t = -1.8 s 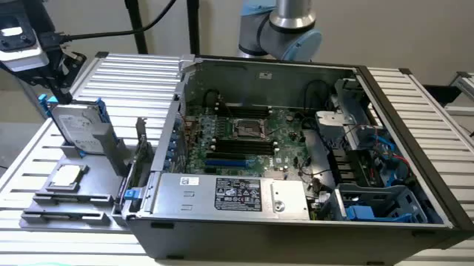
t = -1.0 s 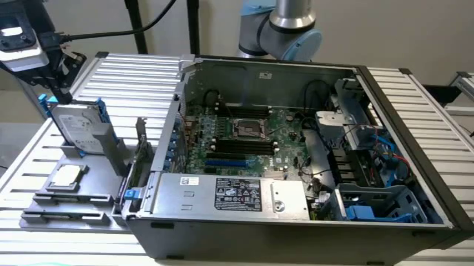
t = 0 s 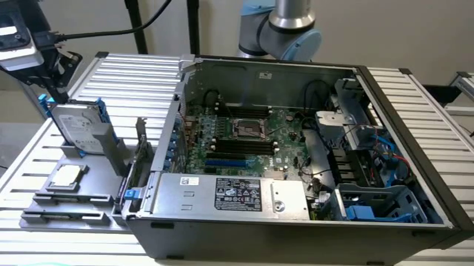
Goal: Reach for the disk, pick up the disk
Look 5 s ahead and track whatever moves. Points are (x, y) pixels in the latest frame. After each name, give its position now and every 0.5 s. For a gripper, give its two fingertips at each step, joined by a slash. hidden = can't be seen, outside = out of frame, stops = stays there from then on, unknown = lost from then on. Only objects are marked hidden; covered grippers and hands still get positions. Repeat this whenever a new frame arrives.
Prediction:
gripper: (69, 105)/(69, 105) (60, 102)/(59, 102) (55, 98)/(54, 98) stops

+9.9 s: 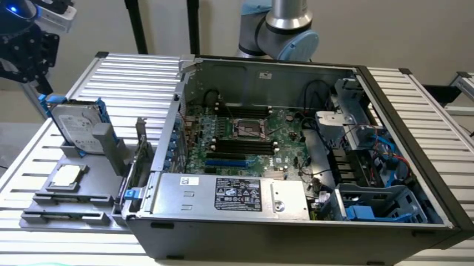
gripper: (50, 96)/(50, 96) (50, 96)/(49, 96) (50, 96)/(50, 96) (51, 96)/(50, 96) (51, 96)/(50, 96) (52, 96)/(51, 96) (53, 95)/(53, 95) (55, 94)/(55, 94) (57, 91)/(54, 95) (60, 88)/(51, 99) (63, 88)/(51, 104)

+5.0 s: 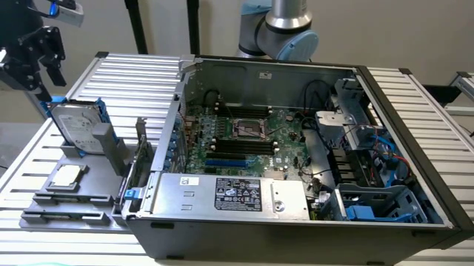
gripper: (63, 88)/(51, 104) (65, 92)/(53, 108) (66, 96)/(56, 112) (68, 99)/(58, 115) (70, 103)/(60, 119) (71, 106)/(62, 121) (71, 107)/(63, 123) stops

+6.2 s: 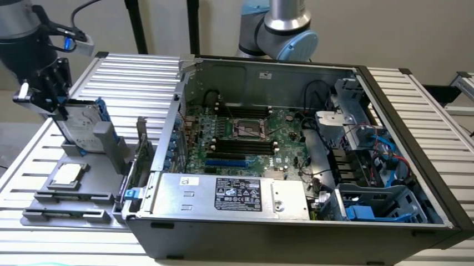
hard disk in blue caddy: (84, 126) (84, 126) (83, 126) (83, 126) (83, 126) (82, 124) (80, 120) (78, 115) (76, 107) (76, 99) (76, 90)
gripper: (70, 114)/(66, 123) (70, 116)/(65, 124) (69, 116)/(65, 124) (69, 116)/(65, 124) (69, 116)/(65, 124) (68, 114)/(64, 123) (66, 110)/(62, 119) (63, 103)/(58, 111) (59, 94)/(54, 102) (57, 84)/(52, 93) (57, 74)/(52, 82)

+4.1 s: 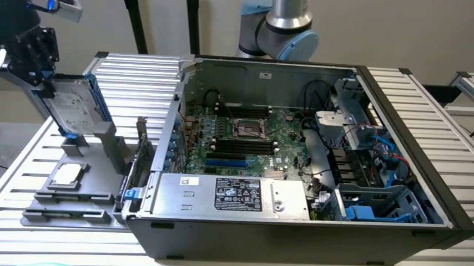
hard disk in blue caddy: (76, 106) (76, 97) (76, 88) (77, 78) (79, 67) (83, 56) (90, 45) (101, 37) (114, 31) (130, 28) (144, 27)
gripper: (58, 92)/(53, 100) (57, 82)/(51, 91) (58, 72)/(52, 80) (59, 61)/(54, 69) (62, 49)/(56, 57) (65, 35)/(59, 43) (75, 21)/(69, 29) (86, 11)/(81, 18) (100, 4)/(96, 11) (117, 1)/(113, 9) (133, 1)/(130, 9)

